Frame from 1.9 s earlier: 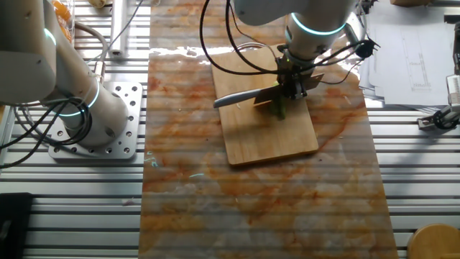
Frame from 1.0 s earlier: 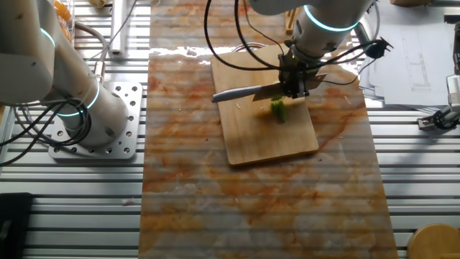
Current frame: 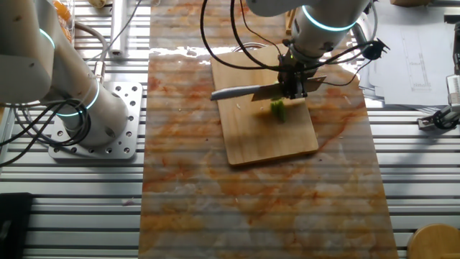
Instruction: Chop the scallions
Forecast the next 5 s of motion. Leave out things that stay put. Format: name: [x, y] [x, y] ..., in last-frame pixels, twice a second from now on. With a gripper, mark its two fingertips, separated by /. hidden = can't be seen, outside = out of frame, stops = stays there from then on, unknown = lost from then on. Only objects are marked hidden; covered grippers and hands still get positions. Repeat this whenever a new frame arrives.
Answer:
steel cleaver knife: [273, 89] [274, 92] [274, 95] [275, 98] [274, 94] [275, 97] [276, 100] [278, 101] [281, 101] [277, 101] [272, 101]
gripper: [282, 92]/[282, 92] [280, 97]/[281, 97] [280, 98]/[280, 99] [285, 97]/[285, 97] [283, 96]/[283, 97] [284, 98]/[285, 98] [287, 100]/[287, 100] [288, 104]/[288, 104] [289, 103]/[289, 103] [287, 102]/[288, 102] [283, 100]/[283, 100]

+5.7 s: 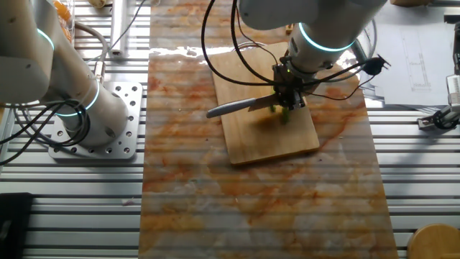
steel cleaver knife: [267, 101] [270, 99] [275, 98] [272, 96] [272, 95] [277, 102] [278, 105] [279, 103] [281, 100] [280, 103] [279, 106]
gripper: [279, 99]/[279, 100] [282, 99]/[282, 99] [284, 99]/[284, 100] [283, 94]/[283, 94] [281, 93]/[281, 93] [287, 100]/[287, 100] [288, 104]/[289, 105] [290, 103]/[290, 103] [293, 98]/[293, 98] [291, 101]/[291, 101] [290, 104]/[290, 104]

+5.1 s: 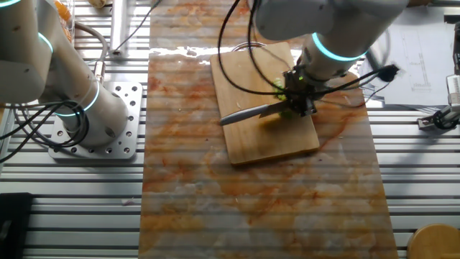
steel cleaver knife: [278, 106] [280, 105] [280, 104] [279, 107] [279, 109] [279, 109] [279, 103] [279, 99] [278, 97] stops
gripper: [289, 105]/[289, 106] [293, 102]/[293, 102] [291, 103]/[291, 103] [290, 105]/[290, 105] [290, 107]/[290, 108] [289, 111]/[289, 111] [294, 102]/[294, 102] [289, 94]/[289, 94] stops

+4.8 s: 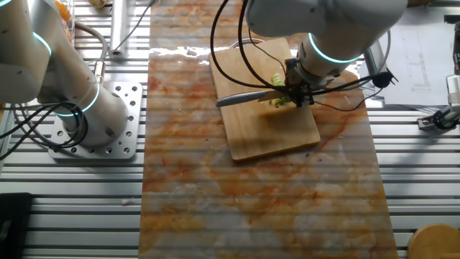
steel cleaver knife: [277, 94] [277, 94] [275, 94] [276, 89] [276, 86] [277, 84] [276, 89] [276, 81] [273, 75] [269, 72] [270, 78]
gripper: [289, 92]/[289, 92] [289, 91]/[289, 92] [285, 93]/[285, 93] [285, 94]/[285, 94] [285, 84]/[285, 84] [286, 84]/[286, 84] [284, 90]/[285, 90] [285, 81]/[285, 81] [283, 73]/[283, 73] [278, 74]/[279, 74] [279, 80]/[279, 80]

